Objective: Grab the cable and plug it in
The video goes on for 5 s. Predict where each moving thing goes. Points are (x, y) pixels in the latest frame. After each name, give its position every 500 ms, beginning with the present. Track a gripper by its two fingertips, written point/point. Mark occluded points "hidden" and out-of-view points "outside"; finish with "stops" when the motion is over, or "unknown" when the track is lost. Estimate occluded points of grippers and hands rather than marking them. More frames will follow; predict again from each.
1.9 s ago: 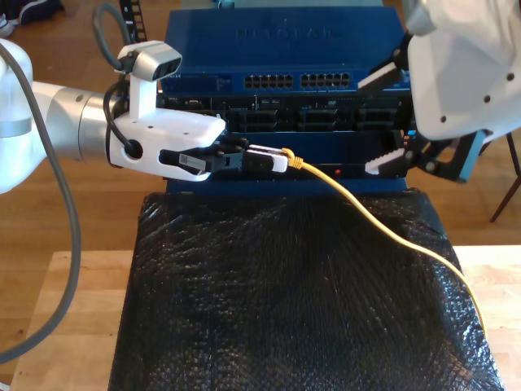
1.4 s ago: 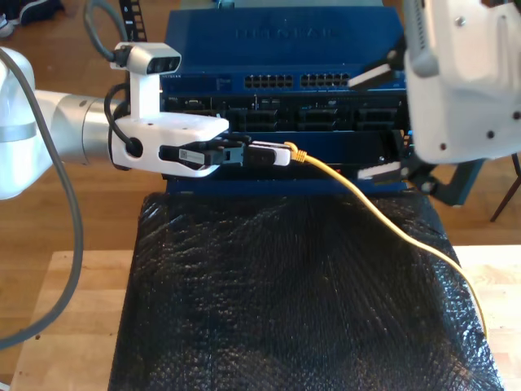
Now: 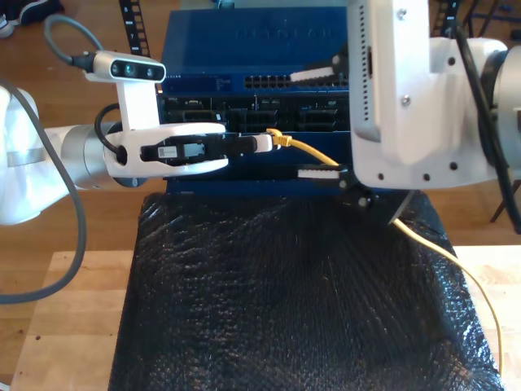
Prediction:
right gripper: (291, 77)/(299, 173) (288, 89)/(294, 172) (283, 104)/(288, 168) (276, 112)/(282, 169) (274, 121)/(279, 168) (274, 123)/(278, 167) (273, 125)/(277, 165) stops

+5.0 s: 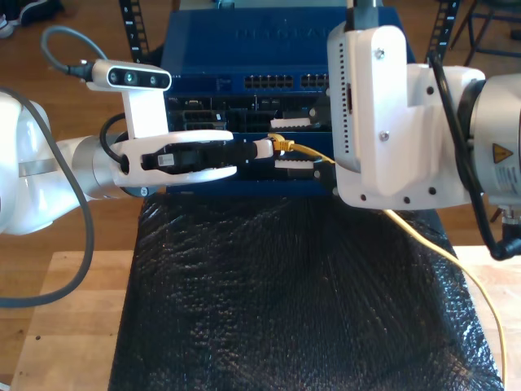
yellow ethernet cable: (415, 235) (417, 234) (421, 231) (424, 227) (427, 224) (427, 221) (421, 217) (423, 209) (448, 204) (456, 207) (459, 212)
left gripper: (273, 149)/(271, 144) (273, 149)/(271, 144) (272, 149)/(271, 144) (272, 148)/(271, 144) (267, 147)/(270, 144) (248, 143)/(270, 141) (232, 130)/(267, 129) (212, 121)/(247, 115) (153, 162)/(175, 148) (58, 226)/(74, 210) (0, 265)/(14, 248)
right gripper: (271, 123)/(275, 164) (271, 124)/(275, 163) (272, 126)/(275, 160) (272, 128)/(275, 157) (273, 130)/(275, 155) (272, 130)/(274, 153) (272, 129)/(274, 150) (290, 126)/(292, 146) (344, 135)/(345, 152) (374, 165)/(374, 180) (391, 189)/(391, 202)

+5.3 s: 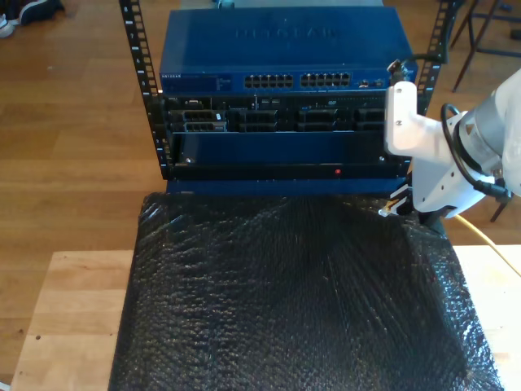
yellow ethernet cable: (456, 217) (454, 218) (454, 218) (454, 213) (450, 208) (443, 223) (442, 225) (445, 222) (447, 223) (449, 223) (457, 222)
right gripper: (390, 196)/(391, 209) (388, 199)/(388, 211) (388, 197)/(388, 210) (388, 191)/(388, 204) (378, 174)/(378, 187) (357, 170)/(357, 183) (348, 158)/(348, 170) (346, 150)/(346, 162) (347, 152)/(347, 163) (349, 151)/(349, 163) (359, 150)/(359, 162)

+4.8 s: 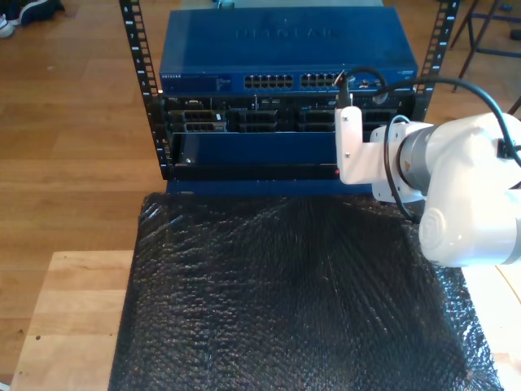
yellow ethernet cable: (456, 223) (458, 221) (462, 222) (462, 228) (455, 237) (448, 240) (444, 240) (441, 234) (439, 230) (439, 227) (438, 224)
right gripper: (357, 159)/(357, 170) (364, 137)/(362, 149) (371, 121)/(368, 133) (373, 120)/(370, 131) (366, 128)/(363, 137) (357, 129)/(354, 138) (350, 121)/(346, 129) (345, 108)/(342, 116) (345, 97)/(342, 105) (351, 92)/(347, 101) (352, 90)/(348, 98)

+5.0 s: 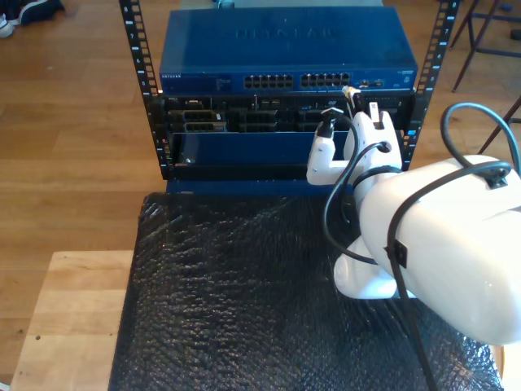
yellow ethernet cable: (438, 224) (440, 220) (435, 221) (431, 222) stops
right gripper: (352, 90)/(348, 98) (360, 81)/(356, 89) (356, 80)/(353, 88) (354, 80)/(350, 88) (348, 81)/(344, 90) (349, 83)/(345, 91) (349, 84)/(345, 91) (348, 82)/(344, 89) (348, 81)/(344, 89) (350, 80)/(346, 87) (353, 79)/(349, 86)

